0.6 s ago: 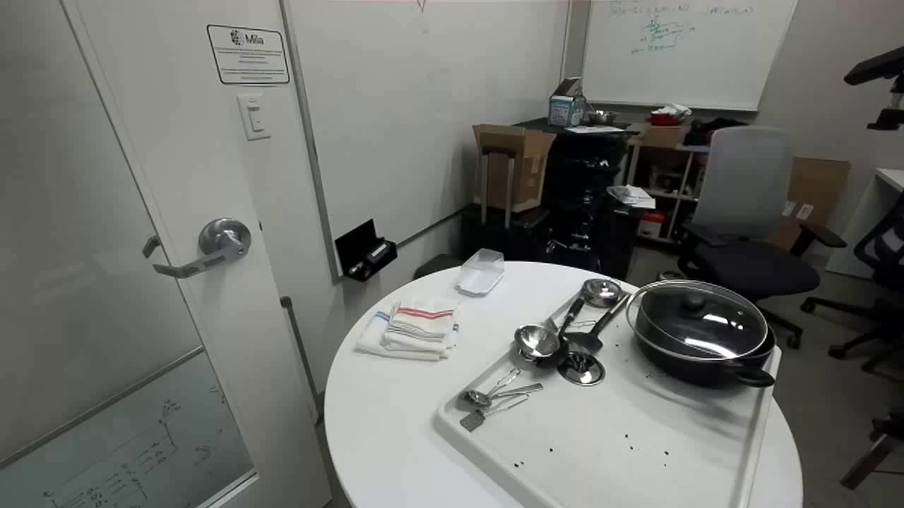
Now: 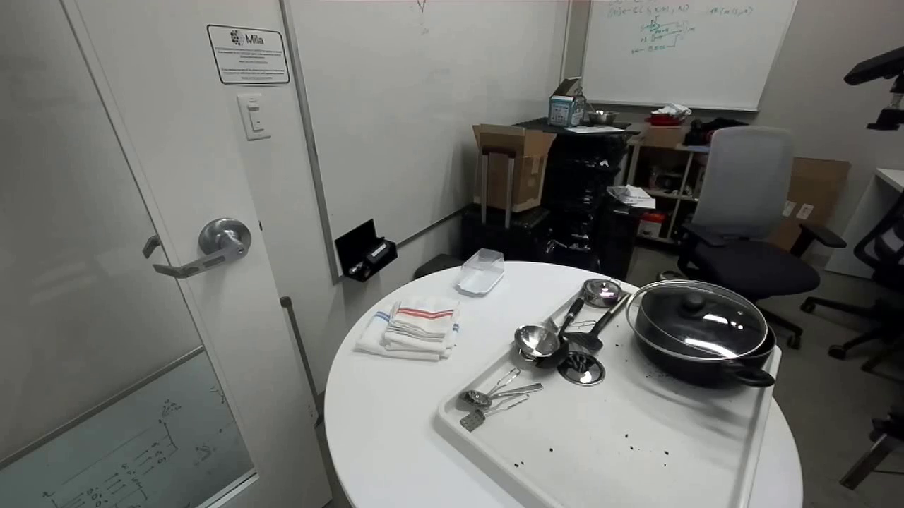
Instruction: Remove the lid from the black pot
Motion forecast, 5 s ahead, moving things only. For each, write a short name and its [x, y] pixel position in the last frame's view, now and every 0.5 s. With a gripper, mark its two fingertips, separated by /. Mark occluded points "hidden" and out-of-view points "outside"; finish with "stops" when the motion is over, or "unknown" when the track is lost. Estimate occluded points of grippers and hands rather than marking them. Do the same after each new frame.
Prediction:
gripper: outside outside [838, 179]/[831, 204] [781, 223]/[766, 248] [752, 239]/[727, 263] [730, 255]/[705, 278] [718, 268]/[694, 292] [716, 277]/[692, 301] [713, 285]/[689, 309] [704, 290]/[681, 312] [698, 300]/[685, 312]

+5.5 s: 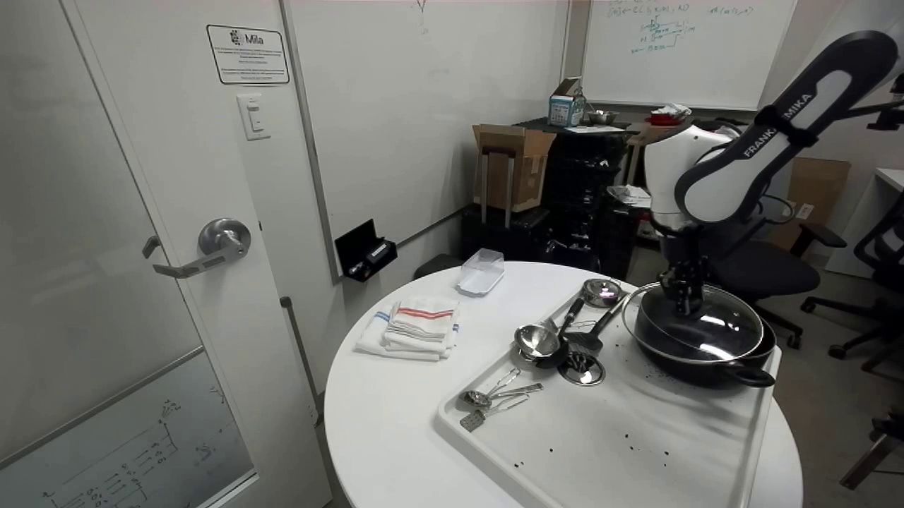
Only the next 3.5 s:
glass lid with black knob: [692, 322] [696, 314] [690, 321] [679, 349] [667, 382] [656, 414] [638, 430] [621, 430]
gripper: [697, 300]/[684, 312] [702, 290]/[691, 302] [692, 293]/[684, 307] [678, 322]/[675, 342] [675, 360]/[677, 384] [665, 390]/[669, 415] [631, 394]/[635, 419] [620, 402]/[624, 426]

